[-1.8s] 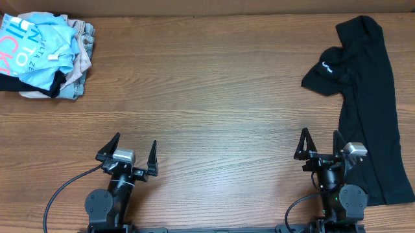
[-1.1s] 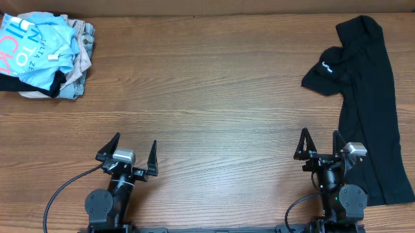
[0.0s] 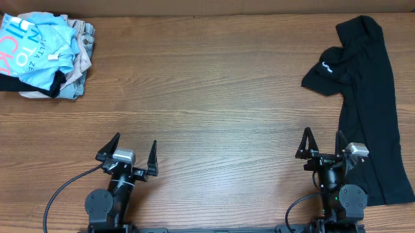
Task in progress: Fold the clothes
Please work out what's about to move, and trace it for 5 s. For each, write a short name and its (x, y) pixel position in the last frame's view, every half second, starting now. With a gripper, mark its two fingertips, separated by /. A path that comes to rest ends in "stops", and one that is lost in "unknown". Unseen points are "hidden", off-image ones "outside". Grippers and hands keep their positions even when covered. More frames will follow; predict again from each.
robot's left gripper: (119, 134)/(154, 141) (115, 132)/(151, 138) (107, 127)/(147, 136) (105, 101)/(146, 116) (119, 82)/(153, 92) (131, 89)/(160, 97) (131, 89)/(161, 97) (124, 87)/(155, 94) (91, 94)/(125, 93) stops
robot's right gripper: (305, 129)/(336, 133) (309, 126)/(341, 129) (326, 124)/(364, 126) (331, 69)/(371, 79) (307, 44)/(341, 50) (312, 73)/(334, 80) (308, 86)/(323, 91) (281, 94)/(281, 94) (204, 111)/(211, 110) (275, 70)/(295, 77) (305, 69)/(327, 77)

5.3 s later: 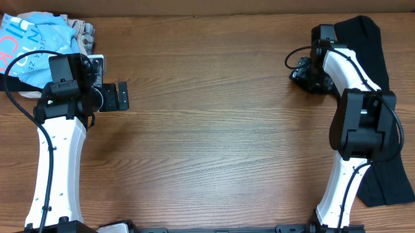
black t-shirt: (364, 108) (359, 109) (285, 112) (219, 118) (219, 118) (219, 118) (219, 112) (220, 102) stops
robot's left gripper: (92, 94)/(126, 93) (93, 94)/(127, 93) (91, 95)/(126, 93) (90, 96)/(125, 95) (90, 96)/(125, 95) (90, 97)/(125, 95) (90, 97)/(125, 96) (91, 98)/(126, 97) (93, 99)/(127, 98) (97, 100)/(130, 98) (103, 106)/(134, 103)
robot's right gripper: (303, 78)/(323, 85) (298, 84)/(299, 84) (189, 132)/(194, 131) (185, 119)/(196, 116) (185, 131)/(197, 129) (191, 127)/(191, 127) (199, 63)/(199, 63) (236, 8)/(239, 9) (244, 36)/(271, 44) (274, 77)/(306, 92) (277, 114)/(305, 126)

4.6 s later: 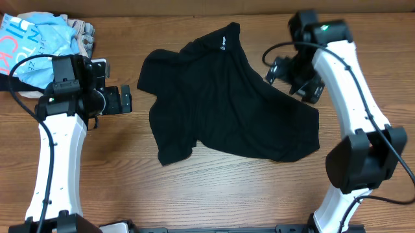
black t-shirt: (220, 104) (220, 104) (221, 103) (227, 101) (241, 96) (246, 95) stops
robot's left gripper: (98, 101)/(131, 98) (104, 108)/(135, 104) (104, 108)/(135, 104) (104, 107)/(135, 104) (104, 104)/(134, 101) (98, 93)/(130, 89) (118, 104)/(153, 104) (146, 139)/(175, 136) (165, 146)/(192, 148) (168, 155)/(189, 157) (178, 160)/(179, 160)
robot's right gripper: (273, 91)/(303, 106) (278, 117)/(304, 128) (288, 116)/(303, 122) (304, 112)/(306, 112) (340, 45)/(352, 54) (330, 51)/(356, 71) (334, 102)/(361, 129) (314, 135)/(332, 156) (315, 136)/(334, 157) stops

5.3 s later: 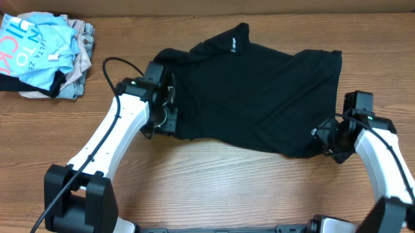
black t-shirt: (249, 95) (249, 95) (249, 93) (251, 92) (252, 92) (251, 93) (251, 93) (251, 93) (250, 94) (240, 99) (222, 109)
robot's left gripper: (167, 130)/(167, 130) (165, 127)/(165, 127) (151, 115)/(151, 115) (144, 102)/(144, 102) (165, 80)/(165, 80) (165, 65)/(189, 67) (150, 81)/(181, 84) (164, 85)/(191, 91) (164, 93)/(189, 103) (142, 121)/(170, 124) (125, 146)/(155, 150)
robot's right gripper: (316, 137)/(331, 153) (311, 146)/(322, 156) (325, 161)/(326, 161) (336, 155)/(336, 155) (334, 133)/(334, 133) (326, 119)/(331, 125) (305, 115)/(325, 130) (289, 122)/(308, 133) (292, 128)/(306, 136) (290, 130)/(304, 139) (292, 122)/(308, 131)

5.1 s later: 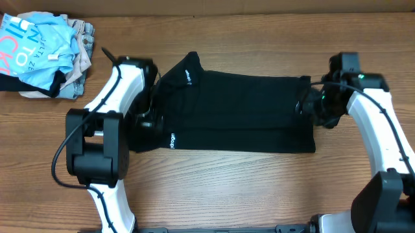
black t-shirt: (217, 111) (217, 111) (217, 111) (217, 111) (217, 111) (217, 111) (217, 111) (214, 115) (212, 120) (209, 124) (208, 124)
robot's left gripper: (124, 134)/(155, 138) (168, 72)/(195, 83) (183, 78)/(201, 91) (184, 81)/(191, 85) (182, 79)/(182, 79) (174, 61)/(174, 62) (172, 66)/(172, 66) (157, 68)/(158, 68) (146, 76)/(147, 76) (145, 107)/(145, 107) (126, 132)/(156, 139)
robot's right gripper: (295, 112)/(312, 122) (297, 97)/(317, 108) (297, 97)/(317, 108) (297, 97)/(319, 108) (299, 83)/(319, 91) (298, 73)/(315, 78) (297, 78)/(313, 83) (306, 83)/(306, 83) (311, 84)/(311, 84) (313, 127)/(313, 127) (302, 123)/(327, 137)

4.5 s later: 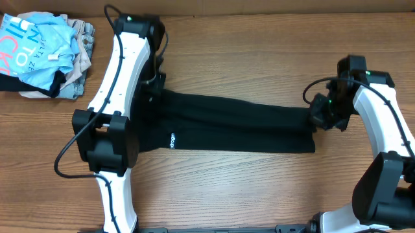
black t-shirt: (209, 124) (208, 124) (208, 125) (210, 125) (231, 125) (223, 126) (215, 126) stops
robot's left gripper: (146, 103)/(146, 103) (126, 132)/(156, 140) (130, 99)/(162, 104) (114, 86)/(149, 86) (110, 82)/(146, 82) (111, 81)/(146, 81) (111, 81)/(146, 80) (134, 103)/(164, 107) (145, 129)/(170, 136) (148, 131)/(170, 138) (157, 136)/(157, 136)
robot's right gripper: (312, 125)/(312, 125) (302, 124)/(326, 138) (297, 132)/(317, 143) (300, 136)/(301, 137) (341, 120)/(341, 120) (276, 118)/(277, 118) (212, 126)/(235, 125) (245, 102)/(275, 108) (251, 106)/(278, 111) stops

